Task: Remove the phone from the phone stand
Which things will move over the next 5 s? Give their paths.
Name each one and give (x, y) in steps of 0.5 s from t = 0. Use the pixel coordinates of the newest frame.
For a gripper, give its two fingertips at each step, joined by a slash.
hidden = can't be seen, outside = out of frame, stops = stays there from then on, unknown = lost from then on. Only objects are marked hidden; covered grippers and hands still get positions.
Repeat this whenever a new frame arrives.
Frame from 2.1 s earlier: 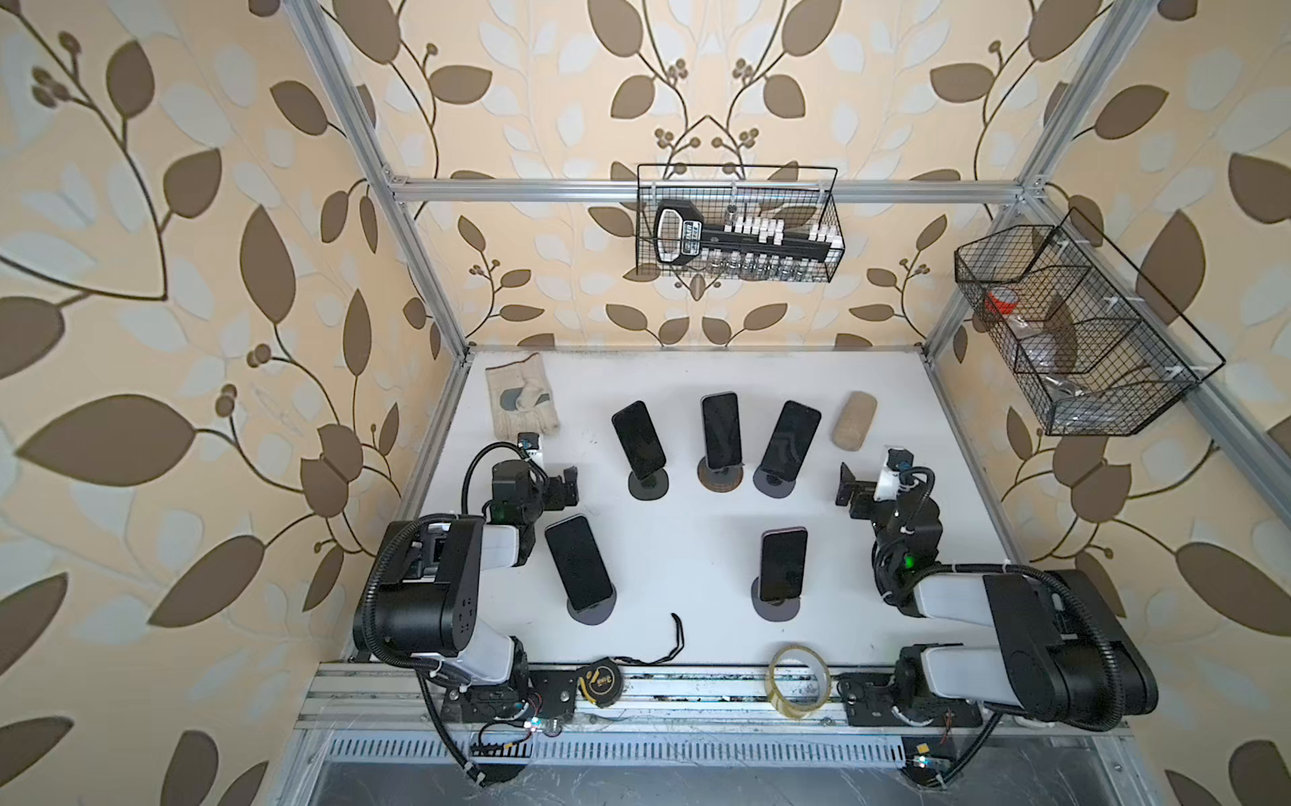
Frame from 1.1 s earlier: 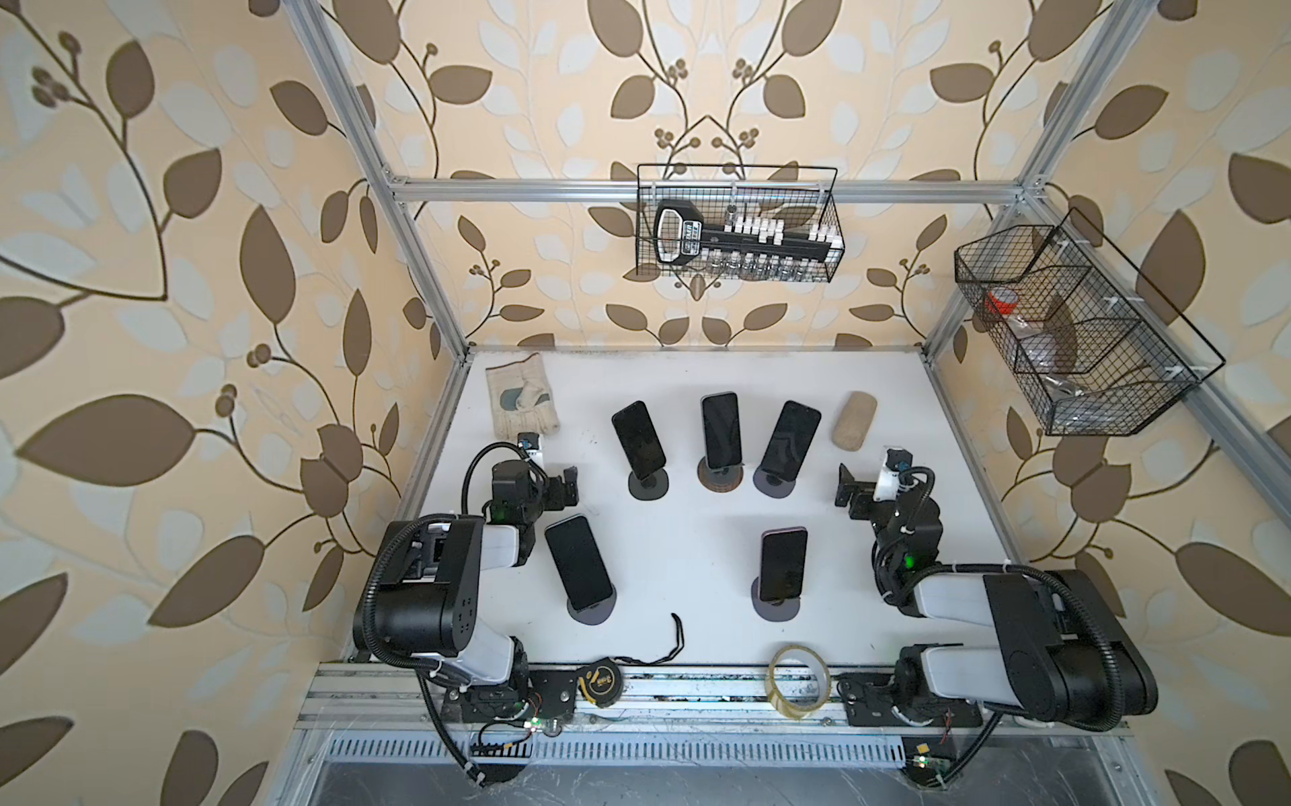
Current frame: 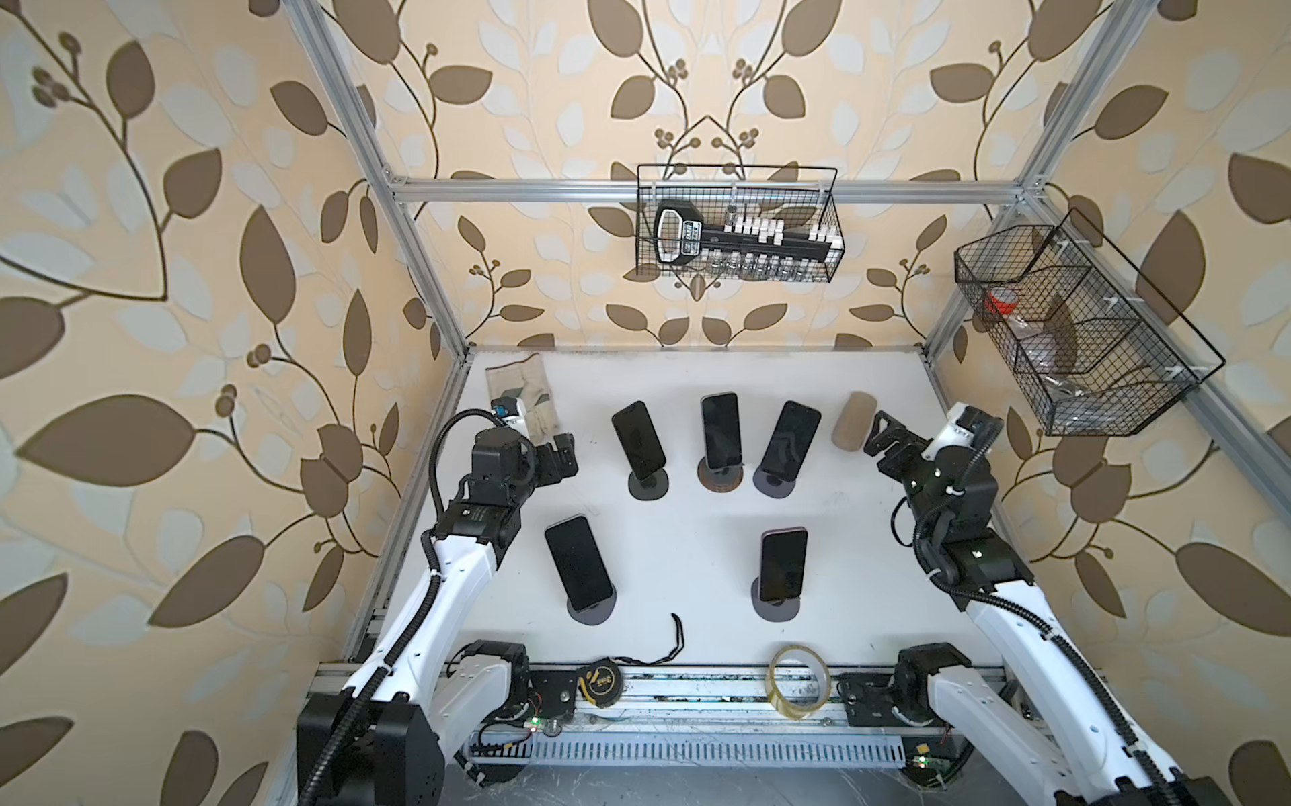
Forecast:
black phone with purple edge: (783, 564) (783, 564) (783, 564) (783, 564) (783, 564) (783, 564) (783, 564) (783, 564) (784, 559) (801, 546) (834, 529)
robot's left gripper: (520, 449)/(570, 438) (524, 439)/(575, 426) (547, 469)/(593, 453) (584, 480)/(628, 471) (621, 500)/(670, 502) (632, 507)/(680, 509) (635, 509)/(683, 510) (638, 511)/(686, 511) (638, 512)/(685, 512) (639, 511)/(686, 512) (646, 520)/(691, 517)
robot's right gripper: (878, 415)/(924, 441) (791, 454)/(847, 456) (779, 503)/(834, 493) (762, 533)/(814, 517) (753, 540)/(808, 527) (758, 547)/(809, 541) (761, 555)/(810, 553) (761, 552)/(806, 554) (764, 550)/(806, 550) (779, 539)/(822, 538) (814, 520)/(856, 521)

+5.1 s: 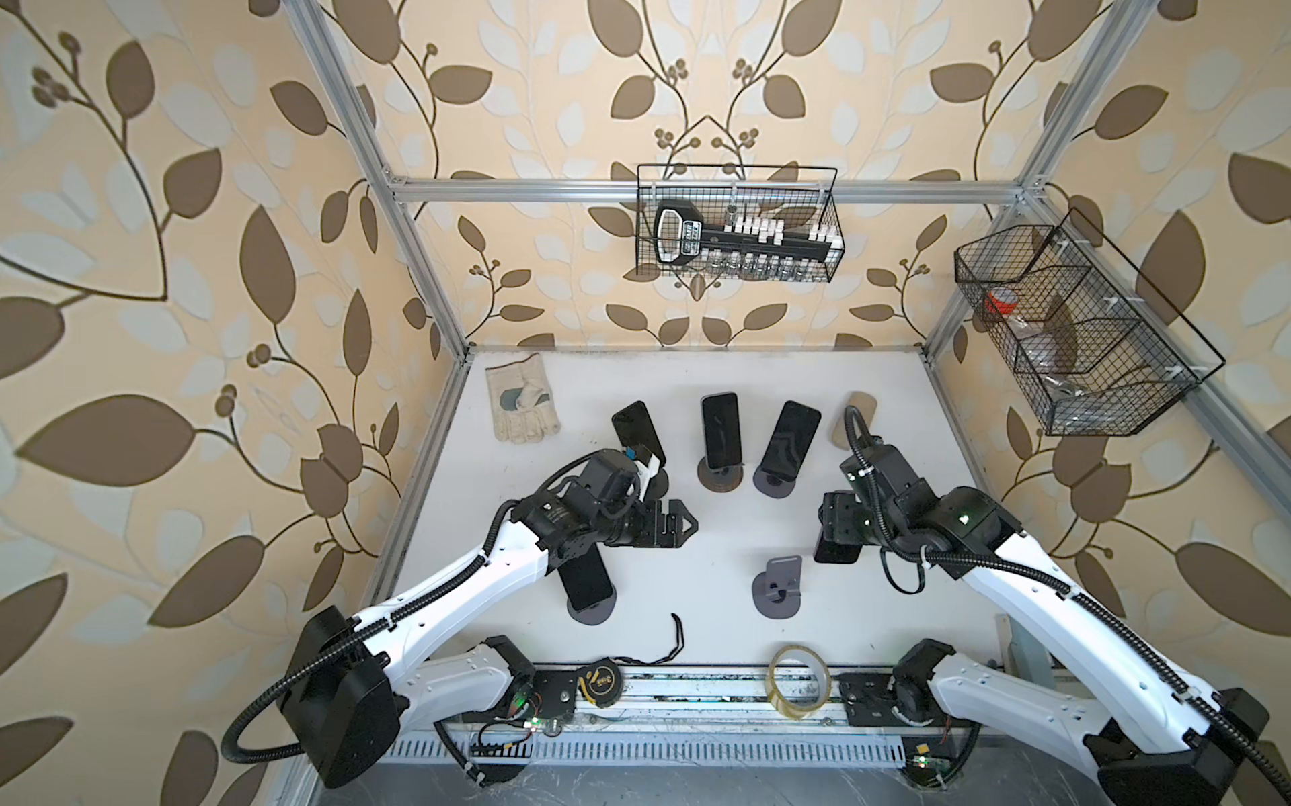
black phone with purple edge: (841, 526) (848, 512) (805, 504) (735, 517) (697, 558) (697, 581) (703, 596) stops
robot's left gripper: (651, 527)/(697, 526) (668, 533)/(714, 539) (630, 496)/(684, 508) (568, 488)/(622, 487) (558, 484)/(612, 481) (556, 483)/(611, 479) (558, 483)/(612, 479) (561, 486)/(614, 481) stops
robot's right gripper: (822, 515)/(864, 518) (832, 503)/(874, 507) (788, 493)/(827, 489) (703, 510)/(738, 497) (672, 552)/(706, 536) (678, 579)/(712, 563) (679, 586)/(714, 571) stops

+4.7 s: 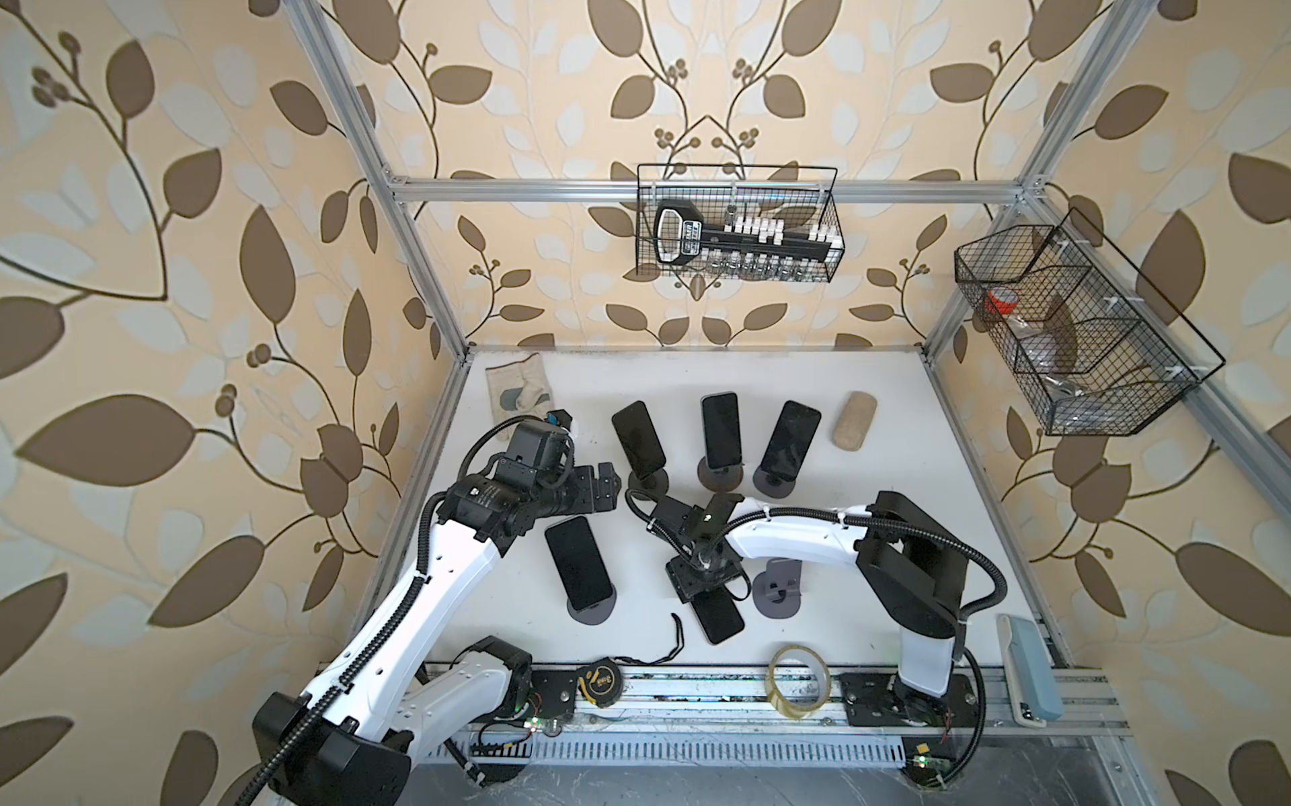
robot's left gripper: (566, 489)/(619, 483) (571, 490)/(623, 485) (574, 491)/(625, 487) (575, 490)/(626, 486) (577, 490)/(627, 486) (575, 489)/(625, 485) (595, 502)/(640, 494) (596, 508)/(639, 496) (583, 505)/(630, 496) stops
robot's right gripper: (683, 593)/(717, 577) (683, 593)/(717, 577) (683, 594)/(718, 576) (681, 594)/(718, 575) (677, 592)/(720, 571) (690, 532)/(742, 514) (752, 543)/(808, 531) (762, 557)/(817, 549) (765, 573)/(810, 568) (768, 575)/(813, 581) (768, 571)/(801, 575)

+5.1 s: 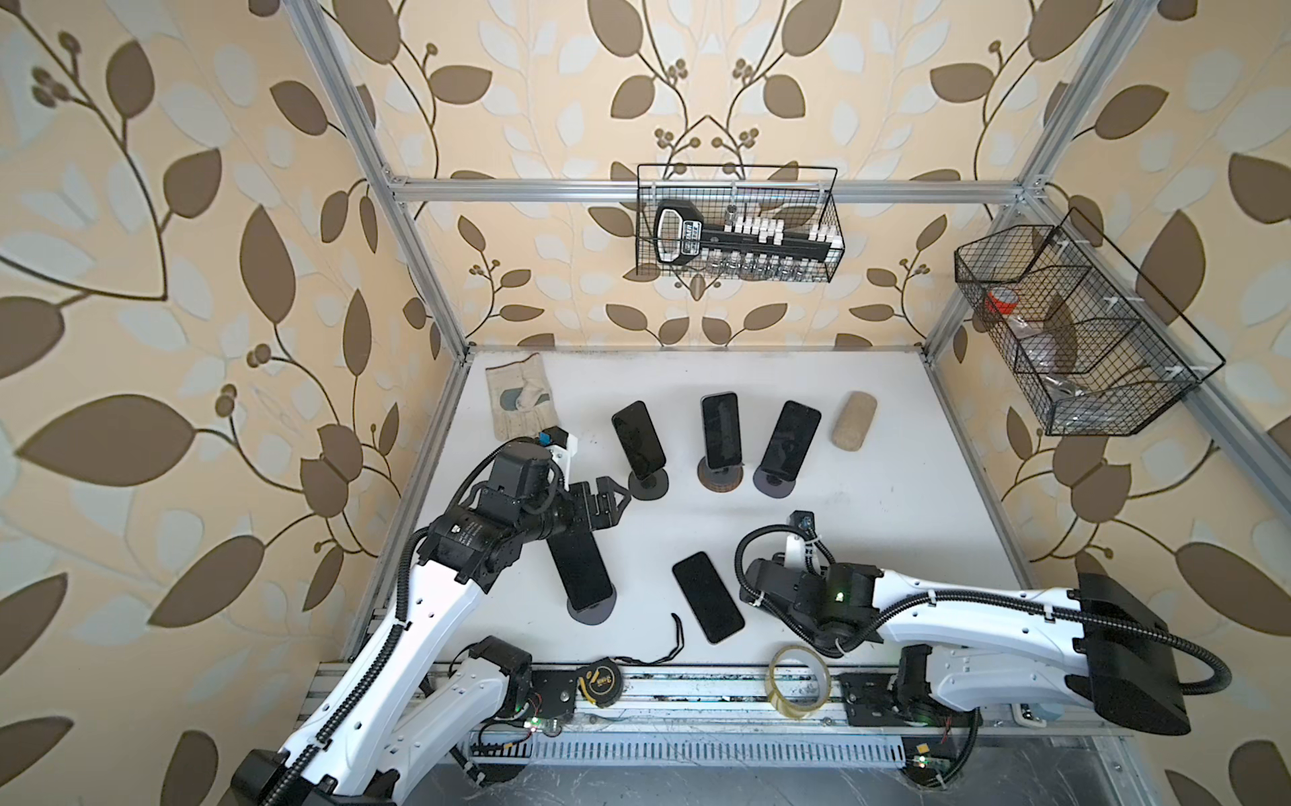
grey phone stand: (775, 584) (777, 558) (843, 524) (871, 504) (871, 441) (845, 413) (829, 371) (821, 383) stops
robot's left gripper: (582, 505)/(629, 496) (581, 504)/(628, 495) (579, 504)/(626, 496) (578, 504)/(626, 495) (573, 501)/(622, 495) (573, 501)/(622, 496) (574, 506)/(623, 500) (566, 512)/(616, 507) (557, 517)/(609, 513) (563, 513)/(614, 509) (571, 513)/(621, 512)
robot's right gripper: (768, 572)/(801, 575) (768, 547)/(801, 551) (836, 509)/(869, 520) (868, 487)/(899, 503) (872, 427)/(899, 443) (845, 399)/(871, 411) (827, 360)/(852, 367) (813, 374)/(839, 374) (808, 379)/(834, 376) (809, 374)/(844, 371) (829, 341)/(870, 344)

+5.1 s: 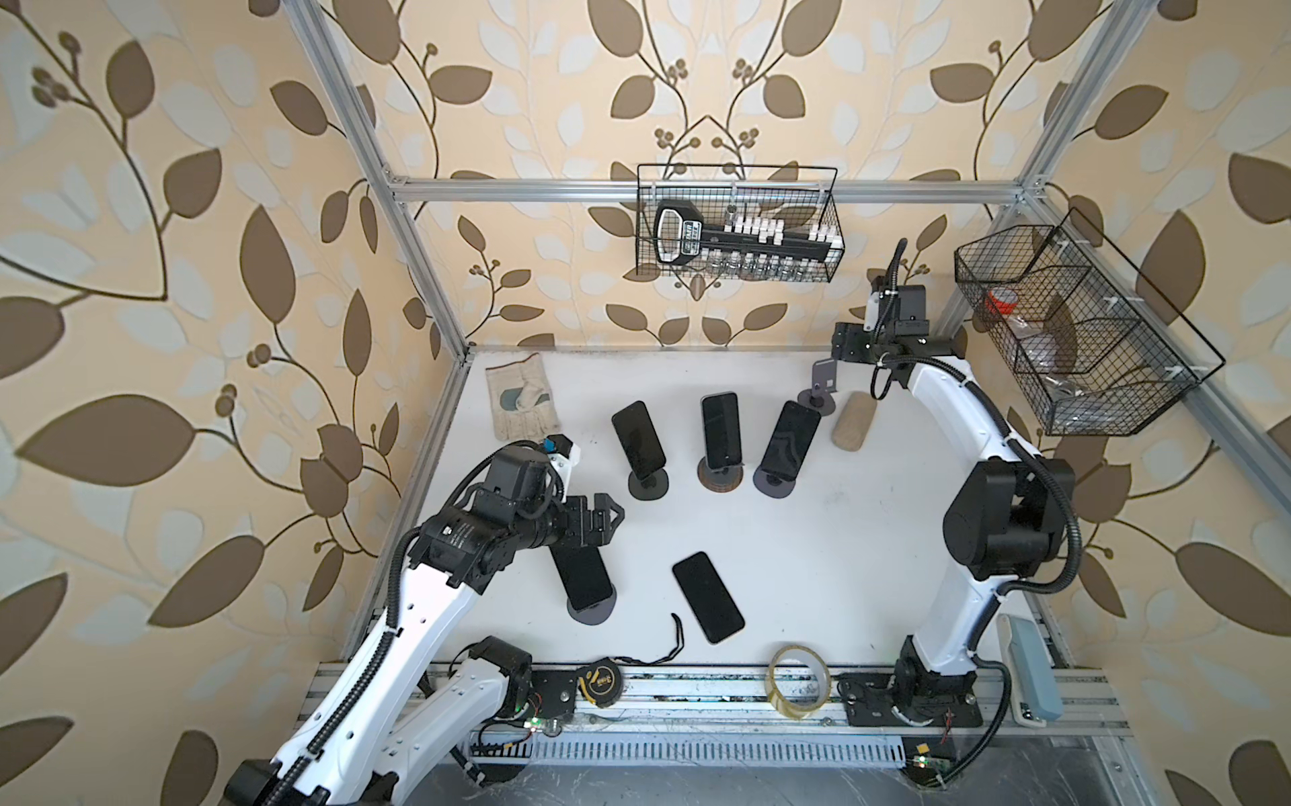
robot's left gripper: (572, 514)/(623, 514) (560, 498)/(614, 499) (521, 500)/(580, 491) (518, 506)/(577, 494) (494, 488)/(549, 462) (481, 515)/(524, 474) (471, 547)/(505, 499) stops
robot's right gripper: (834, 338)/(876, 343) (809, 346)/(857, 347) (694, 415)/(736, 401) (614, 515)/(661, 486) (597, 551)/(645, 519) (562, 571)/(614, 538) (543, 565)/(596, 535) (549, 562)/(602, 534) (553, 554)/(600, 534) stops

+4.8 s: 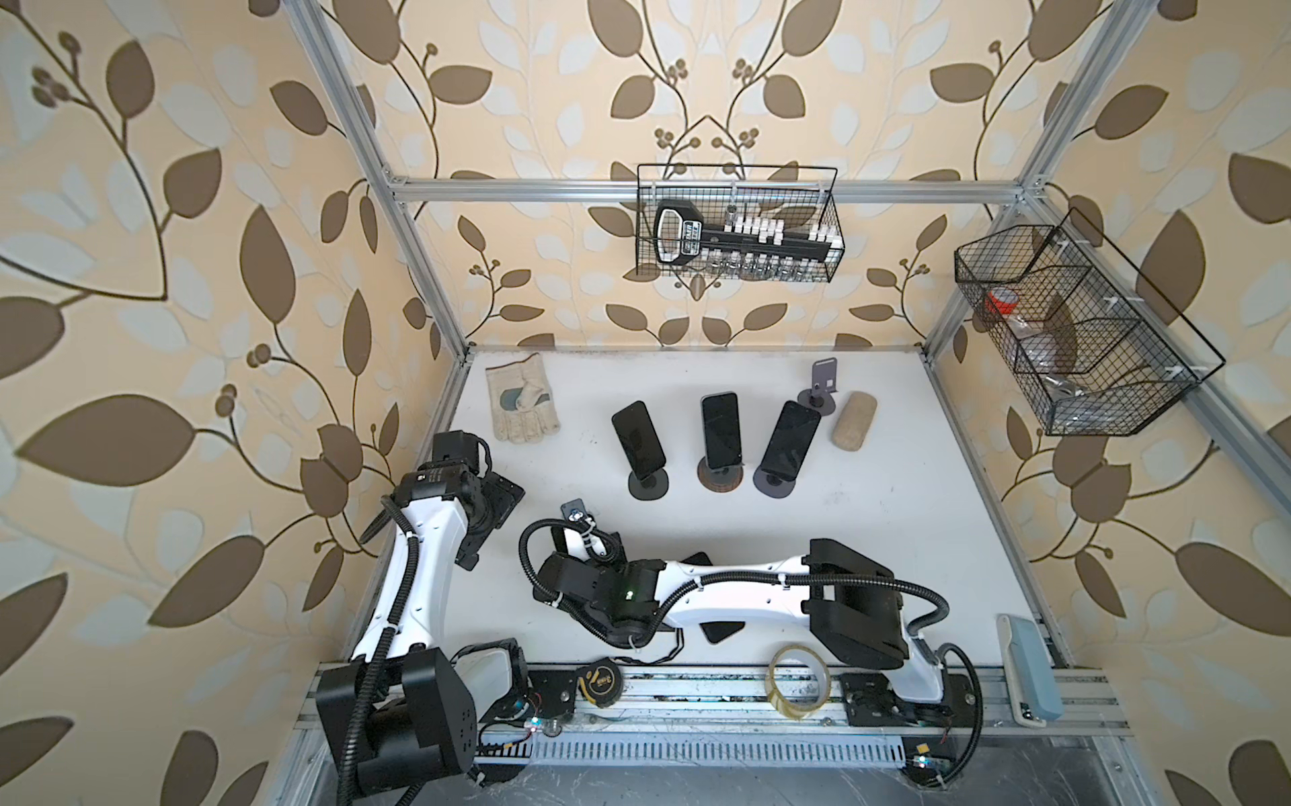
large black phone: (579, 562) (579, 562) (577, 564) (576, 559) (582, 548) (628, 530) (719, 521) (767, 542) (773, 560) (762, 578) (746, 580)
robot's left gripper: (475, 552)/(510, 503) (475, 549)/(511, 501) (480, 546)/(516, 499) (480, 545)/(516, 498) (485, 542)/(521, 496) (513, 530)/(546, 485) (522, 535)/(553, 490) (522, 543)/(553, 498) stops
robot's right gripper: (557, 553)/(598, 537) (554, 557)/(593, 539) (551, 558)/(589, 539) (549, 551)/(587, 532) (550, 541)/(589, 521) (602, 525)/(639, 506) (700, 510)/(736, 501) (752, 533)/(789, 529) (747, 556)/(783, 550) (736, 575)/(771, 564) (720, 576)/(754, 562)

